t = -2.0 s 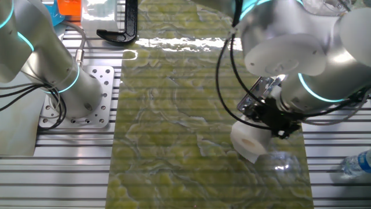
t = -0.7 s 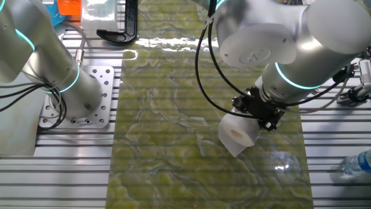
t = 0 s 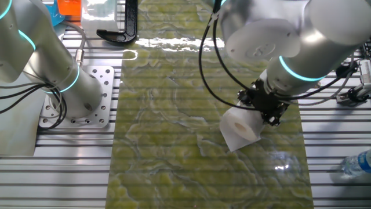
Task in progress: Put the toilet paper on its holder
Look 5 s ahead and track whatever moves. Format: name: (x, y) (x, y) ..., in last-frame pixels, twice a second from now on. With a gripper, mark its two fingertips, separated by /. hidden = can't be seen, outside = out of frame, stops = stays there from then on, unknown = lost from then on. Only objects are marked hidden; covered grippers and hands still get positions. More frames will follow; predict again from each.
white toilet paper roll: (245, 122) (246, 120) (247, 117) (249, 114) (250, 112) (253, 109) (256, 106) (259, 103) (263, 100) (267, 95) (271, 91)
gripper: (245, 105)/(264, 121) (245, 103)/(263, 119) (246, 101)/(265, 117) (250, 99)/(268, 115) (249, 97)/(267, 113) (255, 94)/(273, 110) (256, 91)/(274, 107) (259, 88)/(277, 104) (264, 85)/(281, 101) (267, 81)/(284, 97) (272, 77)/(289, 93)

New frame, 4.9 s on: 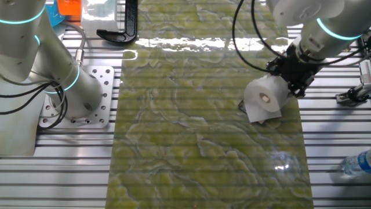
gripper: (271, 78)/(288, 94) (274, 75)/(290, 91) (275, 74)/(291, 90) (274, 74)/(291, 90) (272, 71)/(295, 91) (273, 67)/(297, 89) (273, 65)/(297, 87) (268, 69)/(288, 90) (261, 74)/(278, 94) (255, 80)/(264, 97) (247, 94)/(247, 97)

